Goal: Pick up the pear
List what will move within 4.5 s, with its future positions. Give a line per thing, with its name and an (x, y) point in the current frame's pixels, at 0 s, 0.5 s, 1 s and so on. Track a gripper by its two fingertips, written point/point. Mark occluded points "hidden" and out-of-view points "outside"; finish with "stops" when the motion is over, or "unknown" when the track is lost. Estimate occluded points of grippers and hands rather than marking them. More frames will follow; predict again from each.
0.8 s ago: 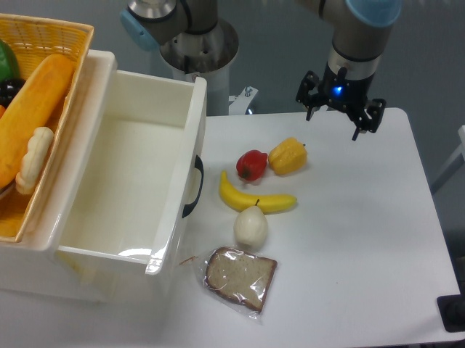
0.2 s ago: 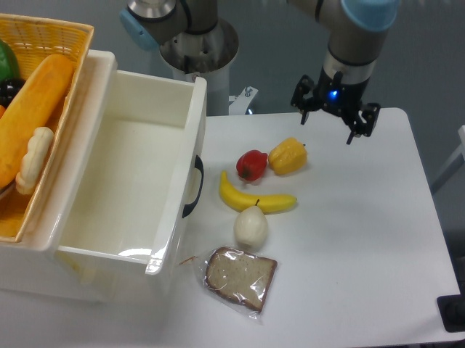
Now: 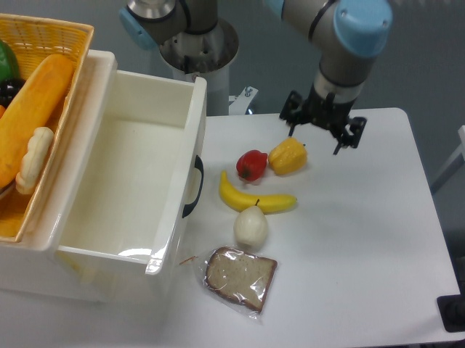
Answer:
pale white pear: (251, 227) (251, 227) (251, 227) (251, 227) (251, 227) (251, 227) (251, 227) (257, 225) (270, 216) (297, 185)
gripper: (335, 149)/(295, 132) (306, 172)/(266, 166) (288, 203)/(249, 198) (283, 222)/(245, 216) (278, 226)/(241, 219) (273, 229)/(236, 222) (271, 230)/(236, 223) (265, 229)/(243, 224) (282, 223)/(259, 214) (312, 190)/(290, 177)

